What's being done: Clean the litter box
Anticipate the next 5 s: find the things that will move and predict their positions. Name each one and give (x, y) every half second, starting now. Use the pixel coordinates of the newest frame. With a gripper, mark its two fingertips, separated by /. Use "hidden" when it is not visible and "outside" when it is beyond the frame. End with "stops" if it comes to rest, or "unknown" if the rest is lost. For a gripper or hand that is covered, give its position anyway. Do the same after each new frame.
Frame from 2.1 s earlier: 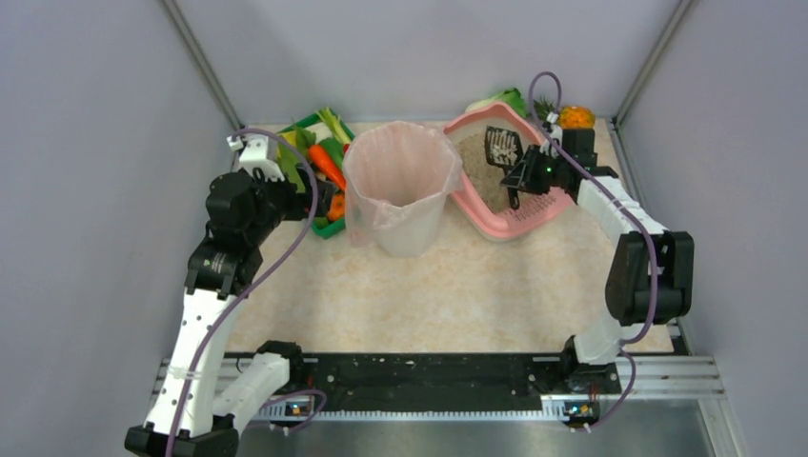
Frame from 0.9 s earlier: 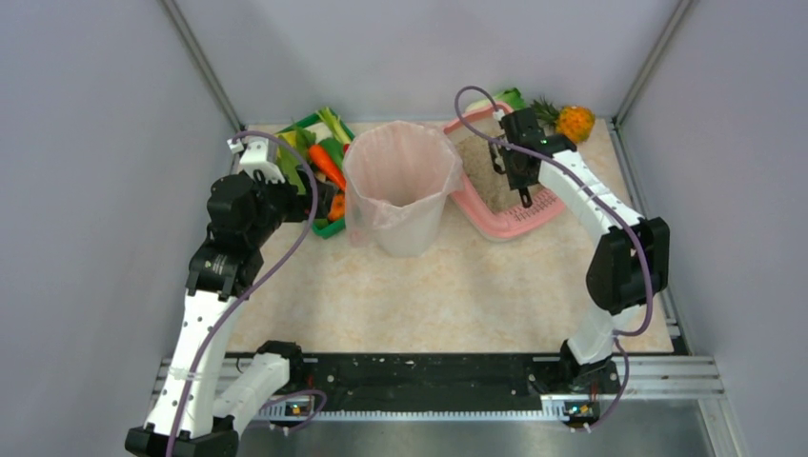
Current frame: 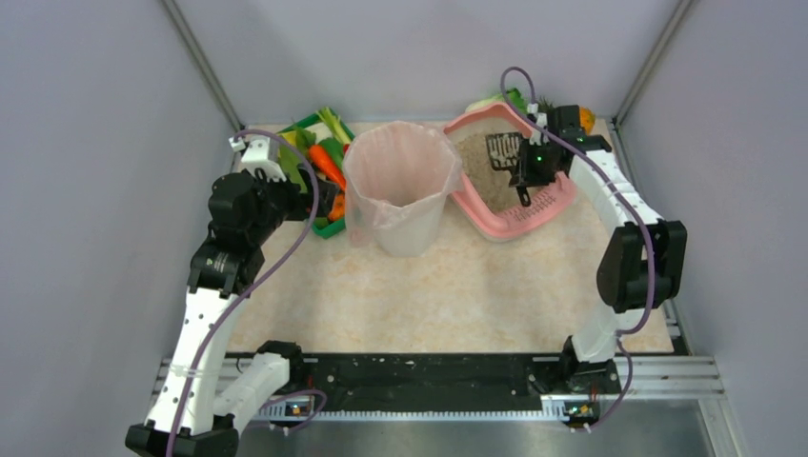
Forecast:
black slotted litter scoop: (509, 163) (508, 162) (507, 160) (506, 158) (509, 152) (513, 140) (508, 100) (445, 116) (428, 145) (418, 141) (410, 137)
robot's left gripper: (300, 186)/(336, 185) (303, 186)/(339, 185) (306, 186)/(341, 185) (306, 185)/(341, 184) (305, 185)/(340, 183) (304, 185)/(339, 183) (302, 185)/(338, 184) (301, 185)/(336, 184) (299, 186)/(335, 184) (281, 189)/(319, 183) (275, 192)/(315, 186)
robot's right gripper: (513, 185)/(519, 185) (508, 185)/(514, 186) (513, 184)/(519, 185) (509, 183)/(515, 183) (518, 172)/(525, 171) (520, 167)/(527, 167) (515, 133)/(523, 131) (463, 148)/(470, 144) (455, 174)/(459, 166) (452, 162)/(451, 155) (443, 141)/(442, 135)

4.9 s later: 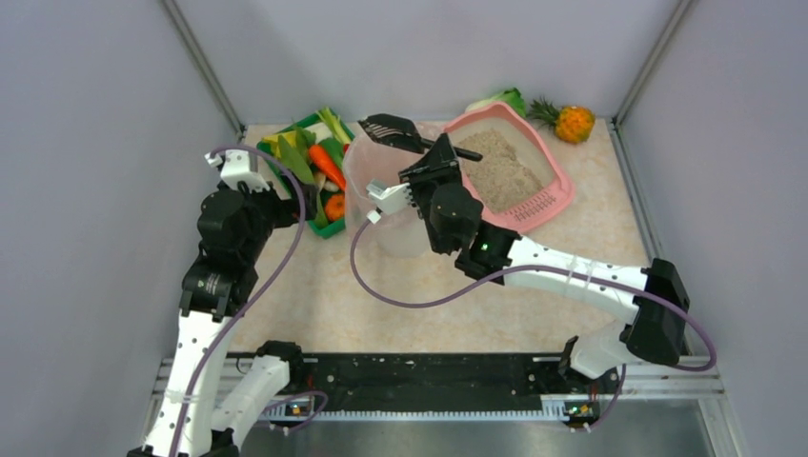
black slotted litter scoop: (409, 136) (413, 138) (417, 140) (415, 136) (426, 125) (444, 122) (456, 165) (437, 203) (425, 239) (421, 249) (418, 255)
robot's left gripper: (275, 191)/(314, 185) (281, 193)/(320, 188) (291, 191)/(328, 189) (291, 191)/(328, 188) (300, 188)/(335, 186) (331, 179)/(360, 184) (362, 185)/(386, 195) (363, 199)/(383, 205) (366, 226)/(382, 233) (374, 255)/(384, 258) (379, 262)/(379, 262)
robot's right gripper: (443, 141)/(442, 135) (441, 149)/(441, 142) (451, 149)/(450, 143) (449, 144)/(448, 138) (458, 133)/(463, 125) (472, 155)/(479, 148) (473, 201)/(480, 194) (460, 232)/(465, 224) (453, 261)/(455, 252) (446, 268)/(448, 260) (444, 271)/(446, 262)

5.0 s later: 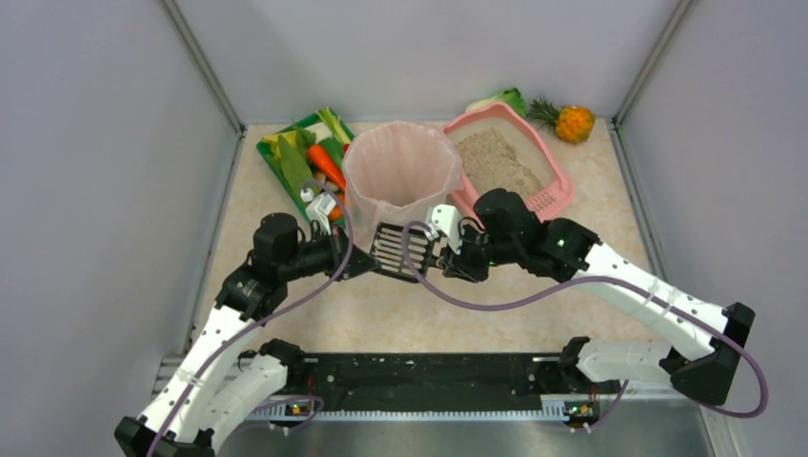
black slotted litter scoop: (418, 255) (417, 254) (418, 259) (419, 259) (448, 250) (485, 222) (520, 168) (521, 168) (516, 172) (513, 167) (506, 159)
robot's left gripper: (379, 262)/(379, 262) (379, 263)/(379, 263) (381, 271)/(381, 271) (373, 265)/(383, 262) (338, 216)/(360, 219) (299, 192)/(334, 190) (287, 191)/(325, 184) (286, 202)/(324, 194) (285, 199)/(323, 191) (287, 195)/(325, 186) (284, 193)/(323, 184)
robot's right gripper: (445, 271)/(447, 263) (448, 275)/(451, 258) (444, 268)/(447, 253) (445, 267)/(446, 258) (473, 275)/(476, 266) (515, 244)/(521, 238) (533, 182)/(541, 179) (530, 174)/(537, 172) (526, 178)/(533, 176) (524, 173)/(531, 171) (517, 165)/(524, 163)

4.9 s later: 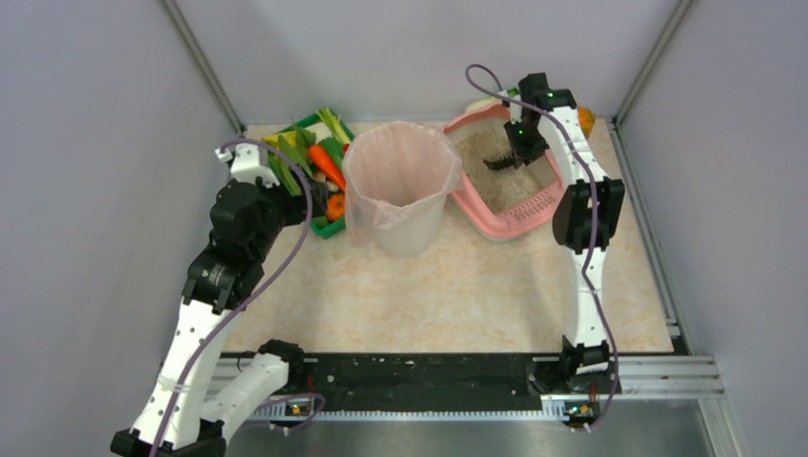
black slotted litter scoop: (508, 160) (499, 153) (494, 154) (491, 149) (497, 143) (508, 154) stops
robot's right gripper: (519, 167)/(525, 166) (511, 161)/(517, 158) (504, 171)/(509, 168) (501, 168)/(507, 166) (512, 155)/(517, 152) (525, 187)/(531, 184) (526, 180)/(533, 177) (516, 185)/(523, 183) stops

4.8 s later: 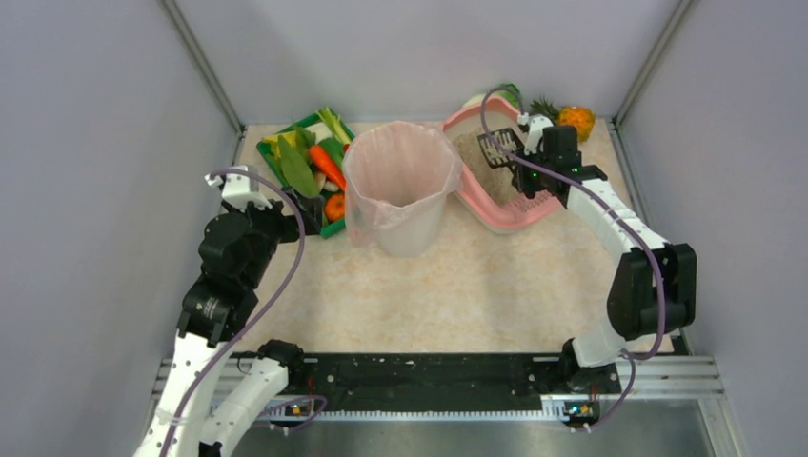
black slotted litter scoop: (509, 158) (509, 159) (509, 161) (511, 161) (512, 160) (509, 166) (516, 165) (519, 165) (519, 162) (525, 139) (500, 120)
robot's right gripper: (516, 182)/(523, 180) (513, 184)/(519, 184) (519, 188)/(526, 187) (516, 184)/(523, 184) (517, 187)/(525, 185) (518, 192)/(525, 190) (527, 188)/(534, 187) (524, 191)/(531, 189) (524, 190)/(531, 188) (532, 172)/(539, 170) (522, 141)/(530, 137)

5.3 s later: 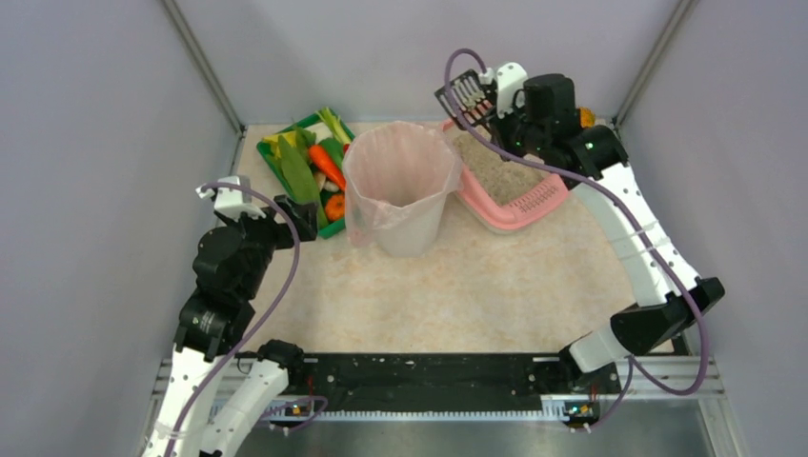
black slotted litter scoop: (477, 111) (441, 129) (430, 138) (421, 146) (416, 147) (412, 149) (419, 140) (419, 148) (432, 120) (481, 117) (523, 111)
robot's left gripper: (276, 207)/(315, 201) (276, 207)/(315, 201) (275, 209)/(314, 202) (271, 212)/(310, 206) (269, 214)/(308, 207) (271, 216)/(310, 210) (271, 217)/(310, 210) (272, 217)/(311, 210) (278, 217)/(315, 211) (288, 213)/(325, 210) (293, 211)/(330, 209)
robot's right gripper: (494, 141)/(502, 136) (466, 155)/(471, 147) (451, 168)/(452, 160) (452, 153)/(450, 147) (448, 157)/(445, 151) (441, 157)/(438, 151) (449, 147)/(446, 141) (454, 150)/(452, 143) (465, 143)/(471, 134) (501, 146)/(509, 140) (543, 156)/(551, 152)

